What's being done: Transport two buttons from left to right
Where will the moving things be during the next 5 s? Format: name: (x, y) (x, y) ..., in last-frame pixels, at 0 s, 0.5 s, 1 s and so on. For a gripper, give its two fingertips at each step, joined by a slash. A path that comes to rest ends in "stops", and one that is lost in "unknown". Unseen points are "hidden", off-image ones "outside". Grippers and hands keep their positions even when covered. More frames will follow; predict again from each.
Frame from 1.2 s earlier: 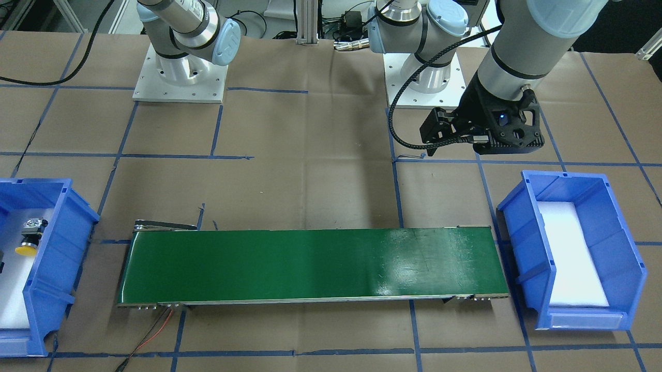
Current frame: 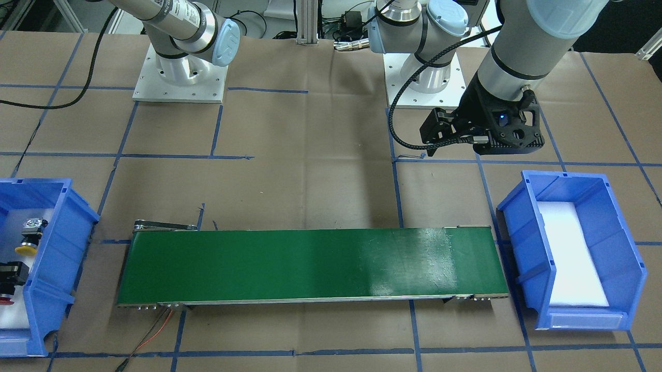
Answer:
robot's right gripper: (28, 280)/(9, 281) (34, 278)/outside (4, 270)/outside outside (95, 201)/(31, 197) (171, 142)/(115, 140) (186, 109)/(135, 107) stops

